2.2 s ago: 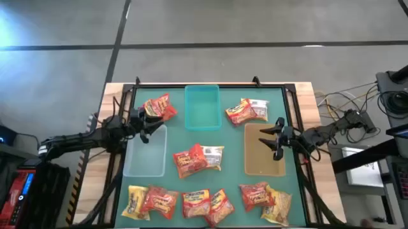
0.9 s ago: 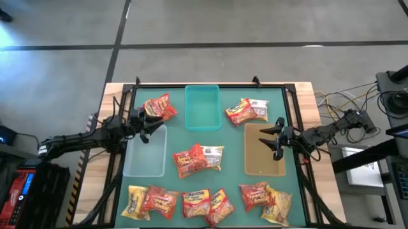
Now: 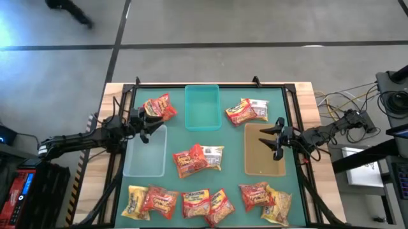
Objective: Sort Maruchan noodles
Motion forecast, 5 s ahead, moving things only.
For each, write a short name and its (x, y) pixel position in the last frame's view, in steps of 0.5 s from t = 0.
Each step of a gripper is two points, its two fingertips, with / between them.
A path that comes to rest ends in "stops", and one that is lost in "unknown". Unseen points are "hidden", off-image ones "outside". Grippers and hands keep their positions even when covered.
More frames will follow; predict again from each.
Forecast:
robot's left gripper: (163, 119)/(164, 122) (163, 118)/(164, 122) (163, 119)/(164, 122) (163, 118)/(164, 122) (163, 118)/(164, 122) (163, 118)/(164, 122) (163, 118)/(163, 121) (162, 118)/(163, 121) (166, 117)/(168, 120) (167, 121)/(169, 124) (155, 113)/(160, 116)

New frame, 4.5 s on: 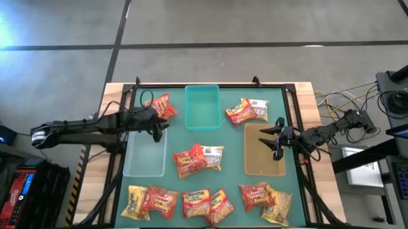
red noodle packet: (163, 107) (163, 107) (163, 107) (167, 107) (171, 106) (174, 105) stops
robot's left gripper: (167, 121)/(169, 124) (155, 113)/(160, 116) (145, 108)/(153, 110) (147, 112)/(156, 114) (161, 106)/(169, 109) (145, 112)/(154, 114) (149, 114)/(157, 117) (152, 113)/(160, 117) (152, 113)/(160, 118) (156, 115)/(163, 120) (156, 115)/(163, 119)

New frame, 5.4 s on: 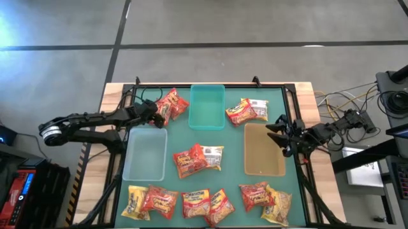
red and yellow noodle packet: (160, 113) (161, 112) (162, 112) (163, 112) (166, 113) (170, 116) (173, 117) (173, 118) (175, 121) (177, 123) (179, 123)
robot's left gripper: (152, 111)/(160, 115) (152, 111)/(160, 115) (154, 112)/(162, 116) (157, 113)/(165, 117) (158, 112)/(166, 117) (169, 112)/(176, 116) (169, 112)/(175, 117) (163, 112)/(170, 117) (165, 117)/(171, 122) (171, 124)/(176, 129) (174, 122)/(179, 127)
robot's right gripper: (264, 135)/(263, 128) (268, 126)/(267, 120) (267, 118)/(268, 114) (270, 114)/(271, 111) (256, 118)/(259, 113) (234, 120)/(238, 115) (211, 125)/(216, 119) (192, 134)/(196, 129) (183, 139)/(188, 134) (183, 137)/(188, 133) (186, 139)/(191, 135)

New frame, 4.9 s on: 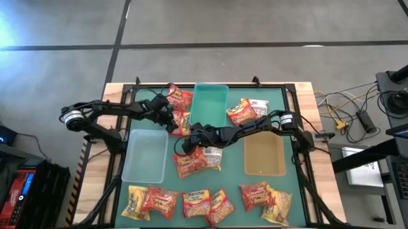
red and yellow noodle packet: (179, 123) (180, 122) (181, 122) (180, 121) (183, 120) (182, 117) (171, 123) (150, 129) (143, 132) (143, 134) (144, 137)
robot's left gripper: (173, 122)/(178, 127) (176, 123)/(181, 127) (180, 124)/(183, 127) (182, 122)/(184, 124) (183, 122)/(183, 122) (181, 118)/(181, 118) (167, 124)/(167, 124) (140, 128)/(140, 128) (138, 132)/(138, 132) (140, 134)/(140, 134) (141, 133)/(141, 135)
robot's right gripper: (186, 139)/(190, 135) (187, 134)/(192, 130) (188, 134)/(192, 130) (187, 134)/(192, 130) (187, 138)/(191, 134) (188, 138)/(191, 132) (196, 138)/(199, 132) (199, 138)/(202, 132) stops

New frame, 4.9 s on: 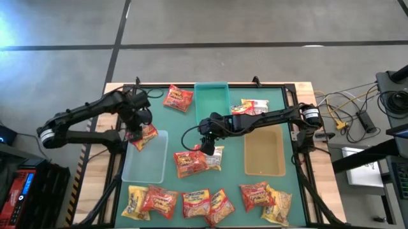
red and yellow noodle packet: (142, 135) (150, 142) stops
robot's left gripper: (140, 134)/(140, 135) (141, 132)/(142, 136) (164, 127)/(165, 130) (176, 137)/(177, 141) (178, 151)/(179, 156) (177, 159)/(178, 164) (179, 155)/(180, 160) (179, 156)/(181, 161) (180, 155)/(181, 160) (181, 153)/(183, 158) (182, 153)/(184, 158)
robot's right gripper: (201, 138)/(203, 131) (201, 137)/(203, 130) (210, 127)/(214, 121) (209, 130)/(212, 124) (206, 146)/(209, 140) (202, 156)/(205, 150) (198, 150)/(202, 145) (205, 148)/(208, 142) (212, 144)/(217, 138) (202, 147)/(206, 143) (200, 148)/(204, 144)

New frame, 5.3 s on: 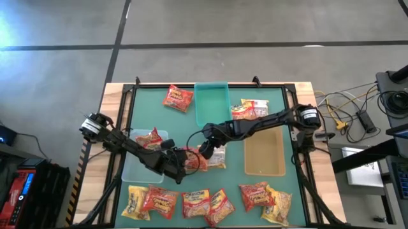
red noodle packet: (192, 160) (193, 160) (194, 159) (195, 158) (196, 158) (197, 158) (197, 157) (197, 155) (197, 150) (196, 138) (194, 130)
robot's left gripper: (183, 153)/(185, 158) (184, 153)/(186, 158) (184, 152)/(186, 157) (184, 152)/(187, 157) (185, 152)/(187, 157) (188, 152)/(190, 156) (188, 146)/(191, 151) (189, 146)/(192, 150) (186, 141)/(189, 145) (182, 136)/(185, 141) (181, 134)/(184, 139)
robot's right gripper: (201, 148)/(205, 143) (202, 148)/(207, 143) (202, 142)/(207, 139) (203, 147)/(210, 143) (200, 152)/(207, 149) (201, 154)/(206, 152) (202, 154)/(205, 152) (204, 153)/(204, 153) (199, 145)/(199, 145) (200, 133)/(200, 133) (200, 115)/(200, 115)

